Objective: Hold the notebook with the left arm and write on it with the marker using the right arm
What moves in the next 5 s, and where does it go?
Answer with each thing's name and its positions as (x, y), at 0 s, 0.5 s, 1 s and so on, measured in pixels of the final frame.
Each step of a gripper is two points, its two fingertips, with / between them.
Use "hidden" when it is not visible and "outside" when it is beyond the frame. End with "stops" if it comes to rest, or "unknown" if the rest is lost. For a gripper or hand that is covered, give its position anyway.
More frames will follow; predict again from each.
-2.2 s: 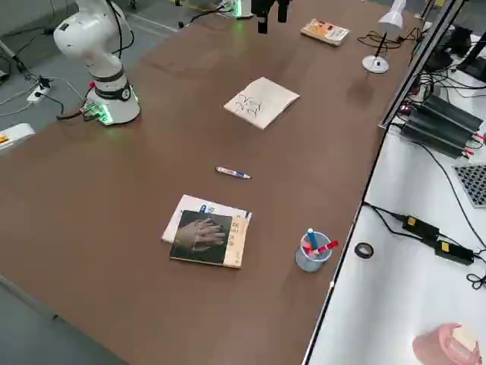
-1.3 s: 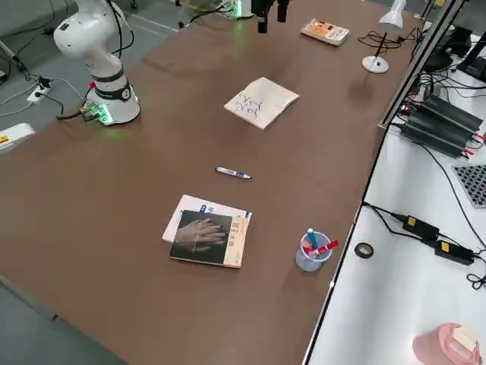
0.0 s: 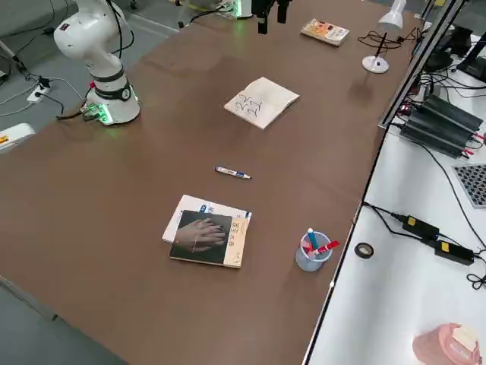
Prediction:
right gripper: outside outside outside outside (278, 48)/(294, 41) (277, 55)/(293, 48) (276, 64)/(292, 58) (276, 72)/(291, 65) (278, 76)/(292, 69) (280, 80)/(294, 73) (283, 85)/(297, 77)

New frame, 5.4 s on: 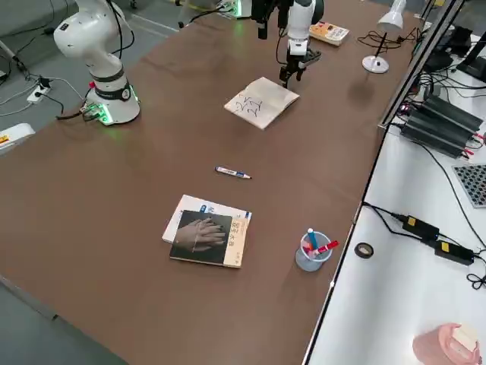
left gripper: (263, 39)/(263, 31) (262, 39)/(262, 32) (262, 40)/(262, 32) (261, 40)/(261, 33) (261, 40)/(261, 32) (260, 43)/(260, 35) (254, 59)/(255, 51) (248, 75)/(249, 66) (244, 93)/(245, 83) (242, 113)/(244, 103) (240, 134)/(243, 123)

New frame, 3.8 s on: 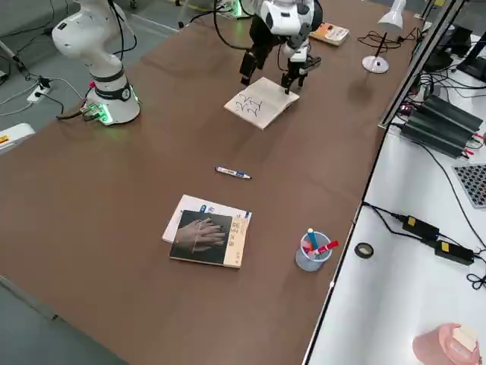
left gripper: (245, 84)/(246, 75) (243, 105)/(245, 95) (241, 126)/(243, 115) (237, 141)/(239, 130) (230, 148)/(233, 137) (226, 156)/(228, 145) (225, 166)/(227, 154) (224, 175)/(226, 163) (225, 178)/(227, 165) (226, 180)/(228, 168) (226, 182)/(228, 170)

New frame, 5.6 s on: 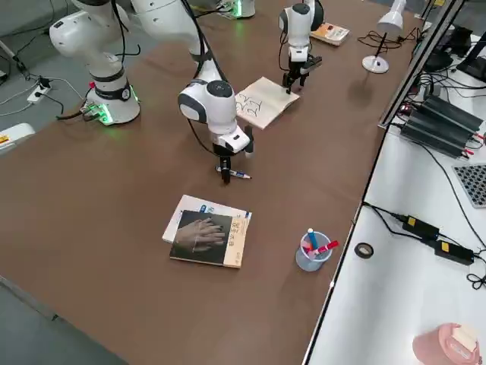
blue and white marker: (233, 173) (232, 174) (232, 175) (233, 173) (241, 154) (260, 129) (270, 111) (275, 100) (272, 98) (270, 96) (266, 96)
left gripper: (226, 183)/(227, 171) (225, 181)/(226, 172) (224, 179)/(225, 173) (225, 174)/(226, 169) (232, 153)/(235, 148) (252, 125)/(255, 122) (264, 108)/(267, 105) (270, 96)/(272, 93) (270, 93)/(270, 90) (269, 90)/(267, 88) (267, 89)/(264, 87)

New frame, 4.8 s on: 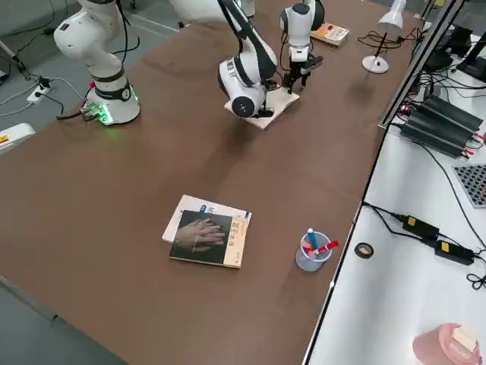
blue and white marker: (268, 95) (263, 98) (257, 100) (254, 104) (250, 107) stops
left gripper: (269, 88)/(266, 86) (264, 90)/(261, 88) (259, 92)/(256, 90) (255, 95)/(252, 93) (251, 99)/(248, 97) stops

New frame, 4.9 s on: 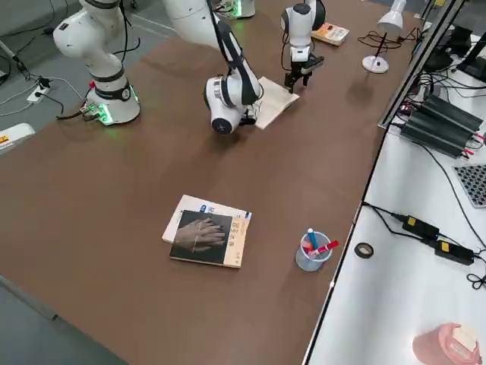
blue and white marker: (250, 108) (252, 108) (254, 108) (256, 109) (257, 111) (257, 113) (257, 113) (258, 113) (259, 112) stops
left gripper: (251, 100)/(248, 97) (253, 100)/(250, 97) (255, 100)/(252, 97) (257, 101)/(254, 98) (258, 103)/(255, 100) (258, 104)/(255, 102) (258, 105)/(255, 102) (259, 105)/(256, 102) (259, 104)/(256, 102) stops

